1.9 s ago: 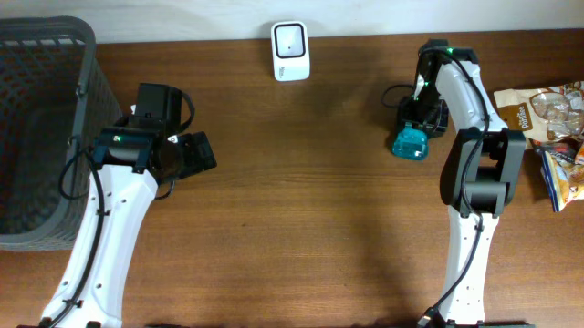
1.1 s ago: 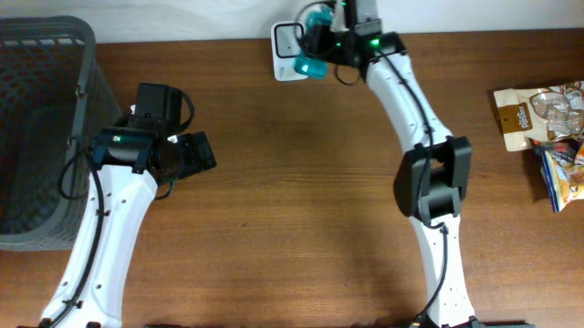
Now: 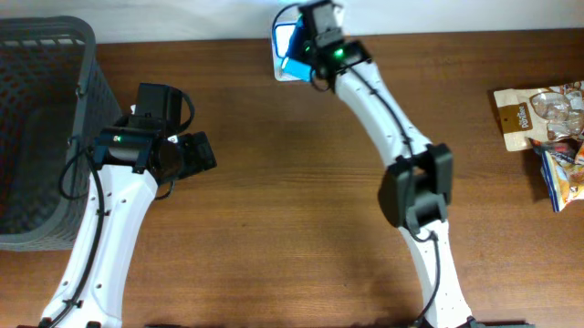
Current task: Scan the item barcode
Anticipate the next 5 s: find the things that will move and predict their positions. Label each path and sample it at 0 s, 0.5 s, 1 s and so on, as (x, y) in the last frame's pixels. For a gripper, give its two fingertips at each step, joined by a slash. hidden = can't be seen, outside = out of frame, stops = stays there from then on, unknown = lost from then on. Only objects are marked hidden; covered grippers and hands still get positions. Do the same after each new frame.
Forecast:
teal mouthwash bottle: (305, 47) (477, 70) (552, 118) (539, 129) stops
beige and brown snack pouch: (542, 116) (542, 116) (542, 110) (543, 96) (545, 87) (545, 87) (545, 87) hidden hidden (545, 87) (545, 87)
robot's right gripper: (300, 39)/(321, 47) (482, 49)/(501, 66) (570, 123)/outside (549, 109)/(580, 140) (535, 70)/(568, 104) (488, 64)/(531, 95) (437, 80)/(484, 103) (401, 122)/(458, 132) (387, 215)/(443, 208) (382, 223)/(437, 216) (379, 222)/(434, 214)

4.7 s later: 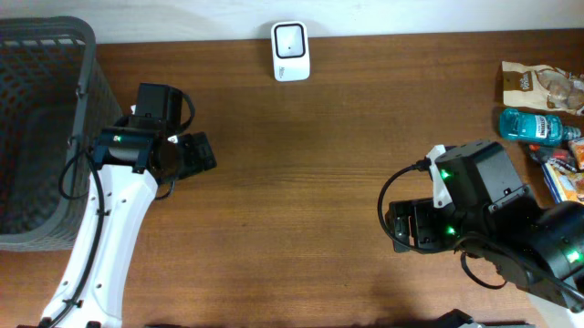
robot's right gripper: (380, 222)/(434, 215) (376, 212)/(431, 202) (401, 206)/(454, 198) (401, 212)/(450, 205) (399, 209)/(446, 199) (396, 202)/(442, 191) (396, 202)/(441, 193) (400, 201)/(446, 196) (404, 200)/(451, 196) stops

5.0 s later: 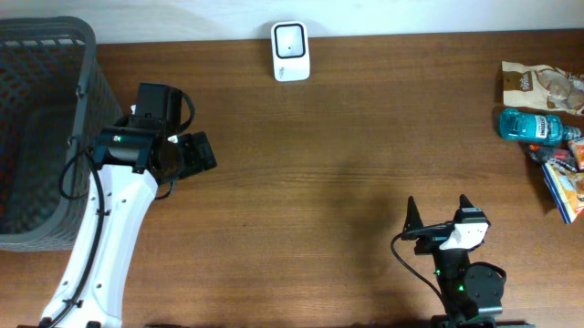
robot's left gripper: (156, 177)/(203, 159) (156, 177)/(203, 159) (156, 177)/(203, 159) (156, 177)/(203, 159) (144, 177)/(194, 164) (139, 209)/(192, 207) (128, 203)/(184, 202) (128, 195)/(185, 195) (142, 203)/(194, 203) (145, 208)/(195, 207) (144, 208)/(194, 207)

